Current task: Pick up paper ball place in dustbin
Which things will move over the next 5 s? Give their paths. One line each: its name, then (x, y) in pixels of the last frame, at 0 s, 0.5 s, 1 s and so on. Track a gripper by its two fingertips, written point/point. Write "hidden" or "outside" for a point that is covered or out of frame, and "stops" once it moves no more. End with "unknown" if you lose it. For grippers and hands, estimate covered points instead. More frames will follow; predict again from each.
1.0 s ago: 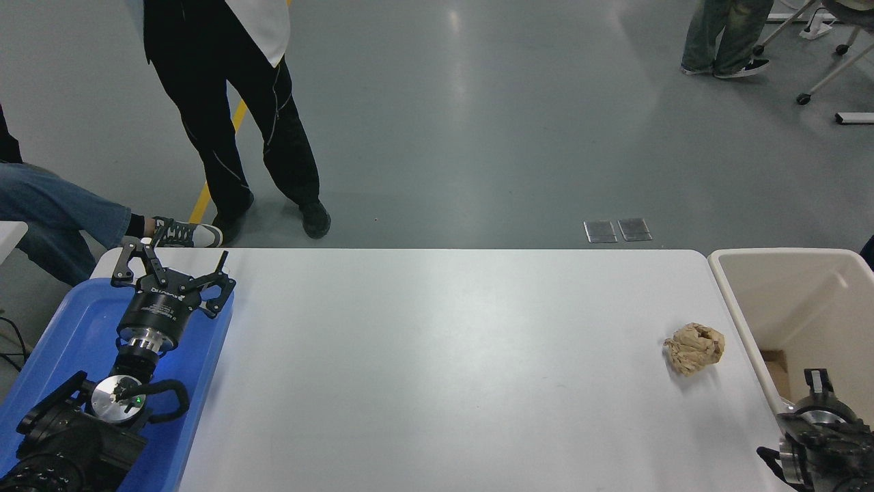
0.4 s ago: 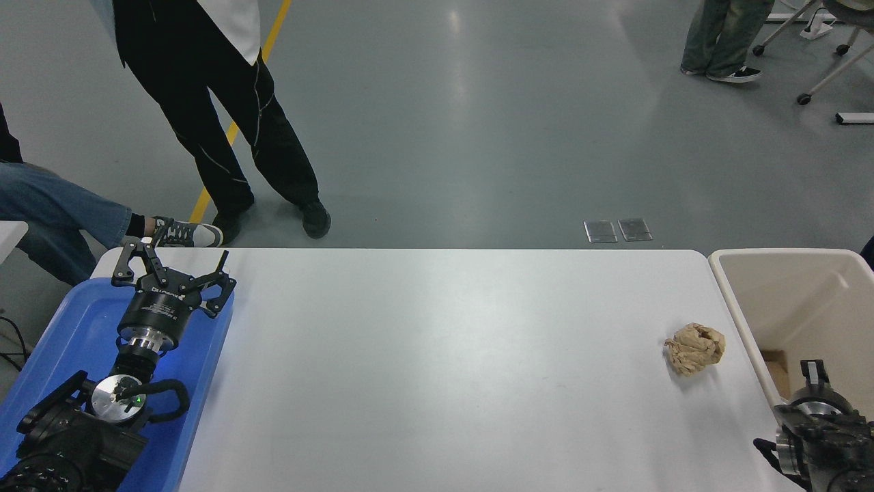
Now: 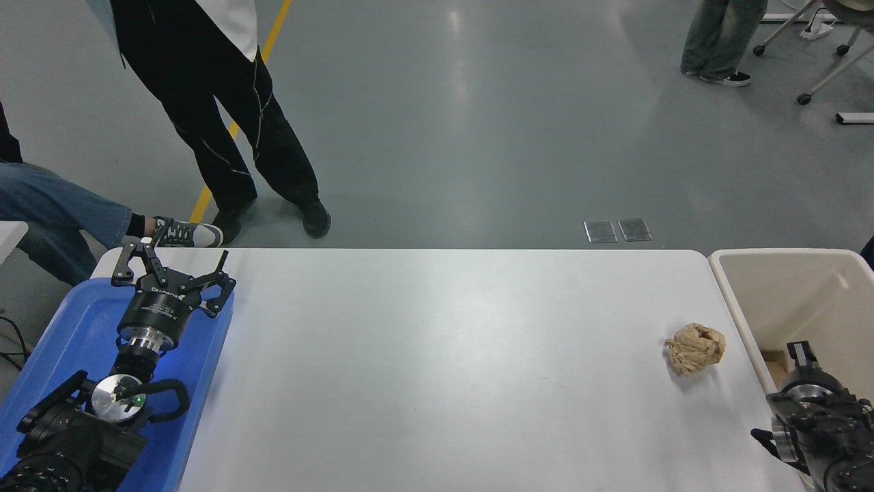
robot's right gripper: (807, 345)/(820, 383) (779, 272)/(811, 316) (677, 231)/(726, 258) (550, 283)/(613, 294) (516, 341)/(595, 346) (536, 311)/(611, 320) (602, 302)/(663, 318) (649, 326)/(707, 343) (673, 335)/(730, 355) (672, 338)/(723, 359) (699, 349)/(699, 349)

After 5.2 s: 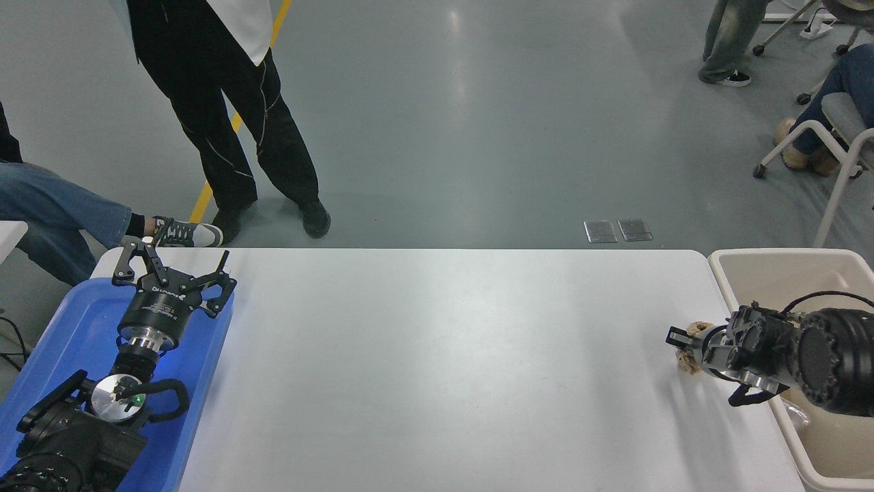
crumpled brown paper ball: (698, 347) (678, 350) (649, 328) (620, 299) (620, 293) (708, 286) (808, 295) (859, 352) (847, 397) (791, 418) hidden
robot's right gripper: (700, 349)/(700, 349) (682, 349)/(682, 349) (651, 348)/(651, 348) (625, 300)/(625, 300) (622, 294)/(622, 294) (692, 260)/(692, 260) (828, 287)/(828, 287) outside (854, 366)/outside (848, 362)/outside (779, 324)/(827, 367)

